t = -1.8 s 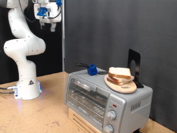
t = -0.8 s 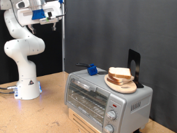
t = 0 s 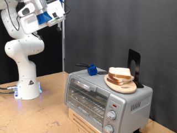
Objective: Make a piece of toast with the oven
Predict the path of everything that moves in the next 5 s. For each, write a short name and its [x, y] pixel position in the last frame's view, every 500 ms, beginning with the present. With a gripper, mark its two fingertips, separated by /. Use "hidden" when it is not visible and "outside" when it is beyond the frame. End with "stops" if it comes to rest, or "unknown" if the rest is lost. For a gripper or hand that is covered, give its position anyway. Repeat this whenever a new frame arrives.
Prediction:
glass toaster oven door: [86, 100] [86, 100] [86, 100] [86, 100] [86, 100] [86, 100] [86, 100] [86, 100] [84, 101] [82, 102] [81, 102]
gripper: [43, 39]/[58, 32] [46, 43]/[61, 35] [50, 51]/[66, 43] [54, 59]/[70, 51] [56, 62]/[71, 54] [57, 76]/[73, 69] [61, 82]/[76, 75] [60, 84]/[75, 77] [59, 87]/[75, 80] [57, 88]/[73, 82] [51, 91]/[68, 85]

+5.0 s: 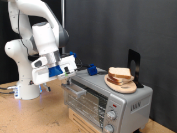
glass toaster oven door: [81, 102] [78, 105] [76, 106] [74, 108] [73, 110] [72, 113] [70, 116] [69, 119] [68, 122] [67, 124] [67, 125]
gripper: [51, 91]/[68, 85] [43, 96]/[61, 91] [40, 102]/[58, 99] [39, 104]/[58, 99] [38, 104]/[56, 98] [34, 110]/[53, 107] [32, 118]/[52, 115] [27, 126]/[47, 124] outside/[49, 132] [37, 122]/[56, 115] [40, 113]/[56, 104]

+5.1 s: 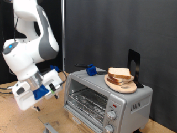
gripper: [40, 110]/[56, 99] [42, 91]/[56, 78] [43, 81]/[55, 67] [58, 67]/[64, 56] [65, 61]/[67, 52] [84, 51]/[80, 45] [88, 51]/[83, 47] [89, 56]/[85, 52] [90, 59]/[85, 55] [90, 63]/[85, 59] [91, 67]/[86, 63]

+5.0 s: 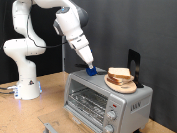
spatula with blue grip block: [91, 70] [91, 70] [91, 70] [93, 68] [94, 67] [94, 66] [92, 67] [90, 70] stops
gripper: [91, 67]/[86, 63] [92, 70]/[87, 65] [93, 72]/[88, 67] [95, 73]/[91, 68] [94, 72]/[92, 68] [94, 70]/[92, 67] [88, 69]/[86, 64] [86, 71]/[84, 64] [90, 62]/[84, 56] [92, 63]/[86, 59] [90, 67]/[86, 62]

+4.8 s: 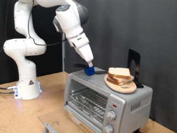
spatula with blue grip block: [90, 70] [90, 70] [90, 69] [92, 69] [94, 68] [96, 66] [95, 66] [93, 67] [90, 68] [88, 69] [88, 69]
gripper: [90, 66]/[85, 61] [90, 69]/[86, 64] [90, 71]/[86, 66] [91, 72]/[87, 67] [92, 74]/[88, 68] [94, 72]/[91, 69] [94, 71]/[91, 68] [88, 72]/[86, 68] [85, 73]/[83, 68] [88, 70]/[84, 64] [90, 67]/[85, 62]

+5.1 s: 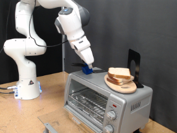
spatula with blue grip block: [88, 69] [88, 69] [88, 69] [88, 69] [88, 69] [88, 69] [88, 69] [88, 68] [88, 67] [88, 64] [90, 57]
gripper: [90, 67]/[85, 62] [90, 69]/[84, 64] [90, 70]/[85, 65] [91, 71]/[86, 66] [91, 71]/[86, 66] [91, 71]/[86, 66] [90, 71]/[85, 66] [89, 71]/[84, 66] [88, 70]/[85, 67] [88, 64]/[85, 61] [89, 59]/[87, 55]

